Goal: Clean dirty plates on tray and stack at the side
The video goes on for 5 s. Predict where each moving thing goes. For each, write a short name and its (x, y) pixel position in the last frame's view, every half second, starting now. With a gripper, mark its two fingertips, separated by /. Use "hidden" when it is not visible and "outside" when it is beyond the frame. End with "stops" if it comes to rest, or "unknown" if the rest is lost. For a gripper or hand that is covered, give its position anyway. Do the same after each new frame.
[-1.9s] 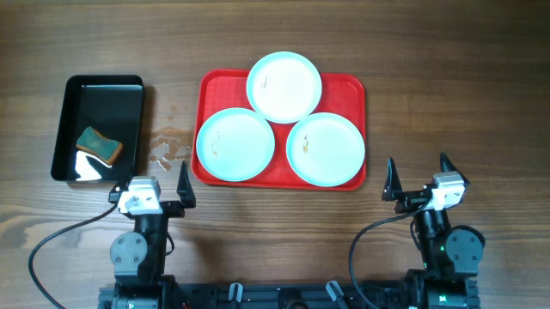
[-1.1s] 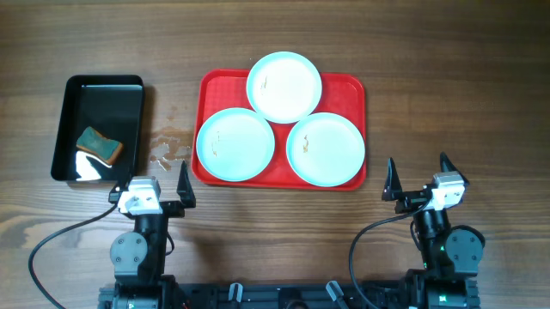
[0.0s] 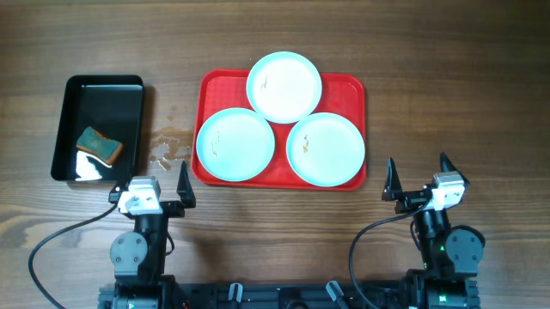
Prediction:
green and orange sponge: (100, 146) (100, 146) (100, 146) (100, 146) (100, 146) (100, 146) (100, 146) (100, 146) (100, 146) (102, 146) (97, 127)
robot's left gripper: (135, 164)/(182, 163) (135, 164)/(182, 163) (135, 164)/(182, 163) (135, 164)/(182, 163) (135, 164)/(182, 163) (222, 180)/(242, 210) (157, 144)/(195, 139) (98, 134)/(129, 102) (98, 147)/(115, 127) (102, 148)/(106, 143) (101, 111)/(101, 111)

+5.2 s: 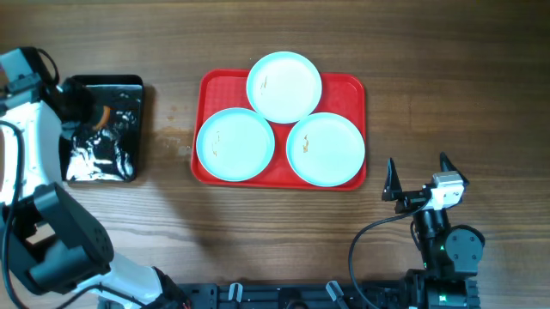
green and orange sponge: (94, 115) (101, 123) (98, 104) (81, 78) (69, 86) (65, 77) (46, 69) (84, 114) (86, 124) (88, 100) (85, 92)
robot's left gripper: (90, 111)/(90, 110) (101, 96)/(101, 96) (99, 105)/(99, 105) (118, 110)/(119, 110) (97, 106)/(97, 106) (79, 91)/(79, 91) (53, 68)/(53, 67) (84, 113)/(84, 113) (77, 117)/(77, 117) (82, 80)/(82, 80) (97, 104)/(97, 104)

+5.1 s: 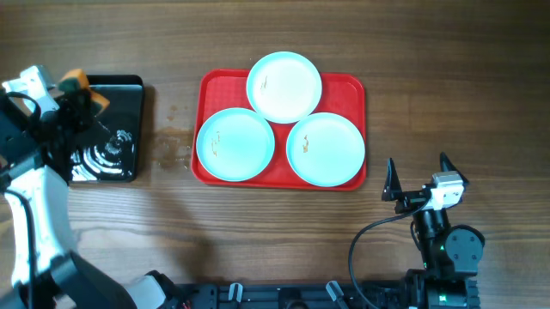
green and orange sponge: (84, 92) (84, 91) (67, 72) (64, 72) (71, 83) (77, 94) (96, 67) (182, 90) (244, 130) (244, 139) (245, 147)
robot's left gripper: (88, 93)/(88, 93) (100, 101)/(100, 101) (101, 110)/(101, 110) (95, 112)/(95, 112) (72, 93)/(72, 93) (69, 101)/(69, 101) (61, 49)/(61, 49) (223, 100)/(223, 100) (242, 136)/(242, 136) (230, 124)/(258, 120) (225, 143)/(258, 140)
robot's right gripper: (391, 159)/(439, 154) (391, 159)/(439, 154) (391, 159)/(439, 154) (391, 159)/(439, 154) (391, 159)/(439, 154) (391, 159)/(439, 154) (391, 159)/(439, 154) (391, 159)/(439, 154) (391, 159)/(439, 154) (391, 159)/(439, 154) (363, 178)/(383, 162)

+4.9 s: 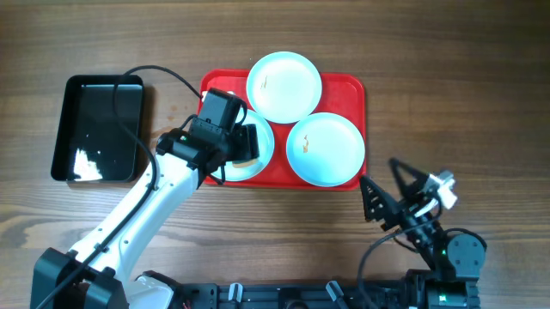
green and orange sponge: (245, 147) (244, 148) (243, 148) (243, 148) (243, 148) (243, 147) (243, 146) (244, 145) (242, 143) (230, 141) (231, 132)
robot's left gripper: (223, 142)/(256, 139) (220, 146)/(259, 143) (196, 145)/(236, 136) (200, 146)/(232, 139) (199, 147)/(233, 139) (205, 143)/(231, 137) (228, 145)/(253, 140) (243, 143)/(249, 142) (248, 140)/(248, 140) (212, 139)/(212, 139) (230, 128)/(230, 128)
robot's right gripper: (362, 176)/(390, 160) (360, 148)/(380, 144) (303, 93)/(339, 101) (254, 119)/(278, 118) (267, 135)/(278, 134) (273, 137)/(274, 137) stops

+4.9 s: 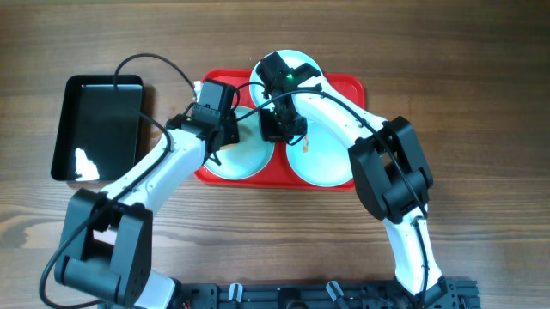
green and orange sponge: (228, 131) (237, 132) (225, 131) (227, 128) (225, 128) (224, 129) (221, 130) (218, 135) (210, 140) (194, 142) (187, 142)
light blue plate: (236, 142) (237, 143) (234, 144) (236, 144) (237, 143) (239, 142) (266, 114) (284, 107) (284, 101) (288, 94) (308, 86)
robot's left gripper: (222, 127)/(222, 127) (242, 124)/(242, 124) (209, 133)/(209, 133) (224, 128)/(224, 128) (210, 145)/(210, 145) (203, 117)/(203, 117) (211, 118)/(211, 118) (214, 130)/(214, 130) (202, 133)/(202, 133) (181, 134)/(181, 134) (174, 134)/(175, 134)
robot's right gripper: (273, 141)/(273, 141) (274, 140)/(274, 140) (271, 141)/(272, 141) (272, 141)/(273, 141) (272, 142)/(273, 142) (275, 138)/(275, 138) (317, 99)/(318, 99) (317, 94)/(317, 94) (309, 88)/(309, 88) (315, 82)/(316, 82) (299, 86)/(300, 86)

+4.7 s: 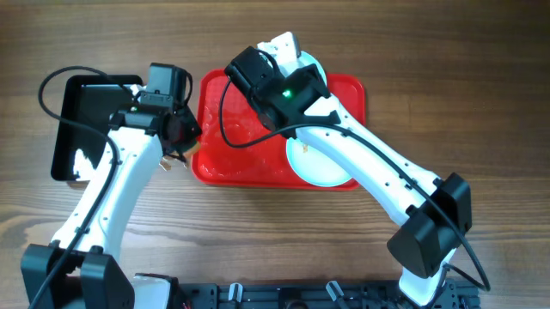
green and orange sponge: (187, 142) (187, 142) (191, 140) (205, 138) (212, 137) (212, 138) (212, 138) (203, 139) (204, 140) (216, 141) (227, 142)
light blue plate: (290, 90) (321, 83) (360, 81) (391, 97) (404, 106) stops
light blue plate: (289, 84) (289, 84) (289, 84) (289, 84) (289, 84) (289, 84) (282, 84) (255, 107) (239, 128) (235, 138) (235, 140)
robot's left gripper: (180, 134)/(180, 133) (174, 135)/(174, 135) (185, 132)/(185, 132) (210, 128)/(210, 128) (210, 128)/(210, 128) (210, 129)/(210, 129) (210, 130)/(210, 129) (194, 131)/(194, 131) (190, 133)/(190, 133) (211, 133)/(211, 133) (240, 135)/(240, 135)
robot's right gripper: (311, 78)/(311, 78) (292, 98)/(292, 98) (399, 96)/(399, 96) (431, 119)/(445, 138) (385, 72)/(418, 89) (319, 79)/(337, 81) (318, 86)/(318, 86) (292, 106)/(292, 107) (275, 131)/(275, 131) (270, 139)/(270, 139) (270, 139)/(270, 139)

